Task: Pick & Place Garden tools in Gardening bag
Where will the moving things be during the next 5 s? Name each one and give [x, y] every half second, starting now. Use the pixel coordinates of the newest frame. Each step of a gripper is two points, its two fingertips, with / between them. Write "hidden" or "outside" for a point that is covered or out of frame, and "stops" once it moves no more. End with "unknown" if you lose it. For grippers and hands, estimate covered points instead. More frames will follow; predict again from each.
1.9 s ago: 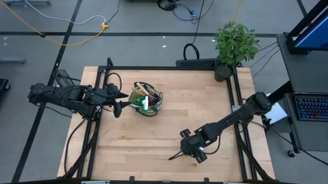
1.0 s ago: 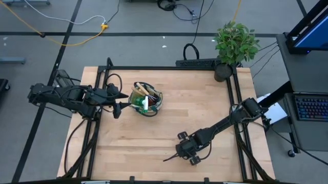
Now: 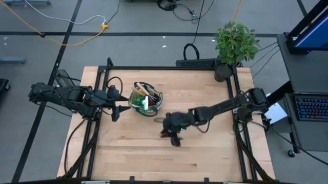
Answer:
wooden-handled garden tool: [170, 134] [158, 103] [155, 89] [153, 89] [152, 91] [153, 90] [153, 91] [151, 93] [149, 92] stops
robot's left gripper: [129, 100]/[131, 107] [129, 100]/[131, 107] [129, 99]/[131, 106] [130, 97]/[132, 104] [130, 97]/[132, 104] [131, 97]/[133, 104] [131, 96]/[133, 103] [131, 96]/[133, 103] [131, 96]/[133, 103] [130, 97]/[132, 104] [121, 95]/[122, 102]
robot's right gripper: [162, 139]/[162, 137] [149, 105]/[149, 104] [151, 83]/[151, 81] [148, 84]/[148, 82] [147, 88]/[147, 86] [150, 85]/[150, 84] [149, 89]/[149, 87] [150, 93]/[149, 91] [150, 95]/[149, 92] [150, 94]/[149, 89] [158, 90]/[157, 87]

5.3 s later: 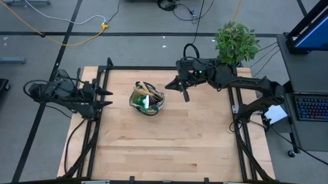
robot's left gripper: [115, 94]/[114, 102] [118, 101]/[117, 109] [118, 104]/[116, 112] [119, 107]/[117, 115] [119, 110]/[117, 118] [126, 115]/[124, 123] stops
robot's right gripper: [165, 87]/[165, 87] [177, 89]/[177, 89] [194, 93]/[194, 93] [202, 97]/[202, 97] [205, 99]/[205, 99] stops

